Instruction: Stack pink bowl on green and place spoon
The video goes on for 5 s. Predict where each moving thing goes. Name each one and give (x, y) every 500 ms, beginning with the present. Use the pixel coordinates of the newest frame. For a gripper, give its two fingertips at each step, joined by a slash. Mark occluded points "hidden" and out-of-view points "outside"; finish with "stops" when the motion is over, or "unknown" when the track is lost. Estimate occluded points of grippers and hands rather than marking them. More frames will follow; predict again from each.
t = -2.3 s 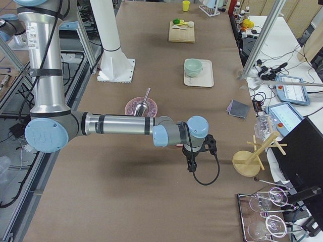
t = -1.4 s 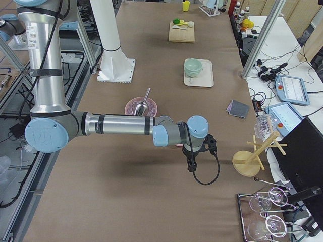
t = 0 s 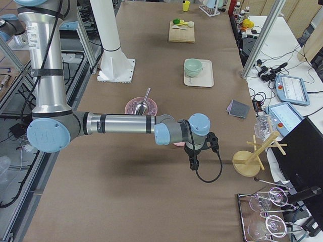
small pink bowl: (179, 138) (179, 138) (179, 138) (179, 138) (179, 138) (179, 138) (185, 119) (192, 95) (197, 75) (194, 61) (194, 62)
robot's left gripper: (183, 1)/(182, 5) (183, 1)/(183, 5) (184, 1)/(183, 5) (184, 4)/(183, 8) (184, 5)/(183, 9) (184, 5)/(183, 9) (184, 5)/(183, 10) (184, 7)/(183, 12) (184, 12)/(183, 16) (184, 15)/(182, 19) (182, 21)/(180, 25)
robot's right gripper: (188, 151)/(192, 167) (188, 150)/(192, 167) (189, 150)/(193, 166) (188, 143)/(191, 158) (183, 138)/(186, 152) (180, 142)/(182, 152) (181, 145)/(182, 146) (192, 115)/(192, 116) (192, 79)/(192, 80) (189, 67)/(189, 67) (189, 67)/(189, 67)

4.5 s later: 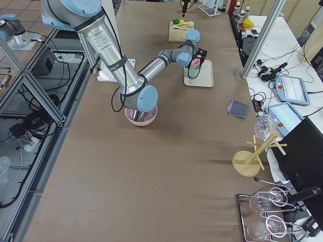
white spoon: (178, 27) (178, 27) (178, 27) (178, 27) (178, 27) (178, 27) (178, 27) (179, 27) (181, 26) (187, 25) (188, 39)
robot's left gripper: (184, 15)/(182, 19) (182, 21)/(180, 25) (181, 24)/(179, 29) (184, 28)/(182, 32) (184, 30)/(182, 32) (184, 30)/(183, 32) (184, 30)/(183, 32) (184, 30)/(183, 31) (188, 28)/(188, 29) (194, 27)/(194, 28) (195, 41)/(195, 42)
robot's right gripper: (189, 67)/(189, 67) (189, 67)/(189, 67) (190, 64)/(189, 68) (191, 60)/(187, 70) (190, 62)/(186, 72) (190, 63)/(186, 73) (190, 63)/(186, 73) (192, 67)/(189, 78) (197, 78)/(194, 91) (196, 89)/(194, 103) (191, 121)/(191, 136)

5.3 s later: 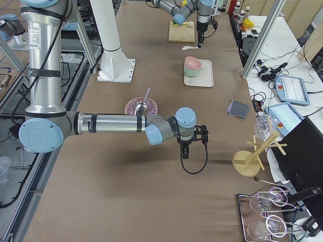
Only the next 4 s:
white spoon: (189, 48) (193, 54) (196, 59) (197, 63) stops
robot's left gripper: (198, 48)/(199, 49) (206, 53)/(206, 54) (205, 57)/(206, 58) (202, 46)/(204, 50) (199, 23)/(199, 27) (190, 6)/(187, 10) (184, 2)/(182, 6) stops
robot's right gripper: (184, 140)/(185, 156) (182, 144)/(184, 160) (182, 144)/(184, 160) (182, 144)/(184, 160) (183, 146)/(185, 162) (181, 158)/(185, 175) (188, 159)/(191, 176) (192, 156)/(196, 173) (192, 155)/(197, 172)

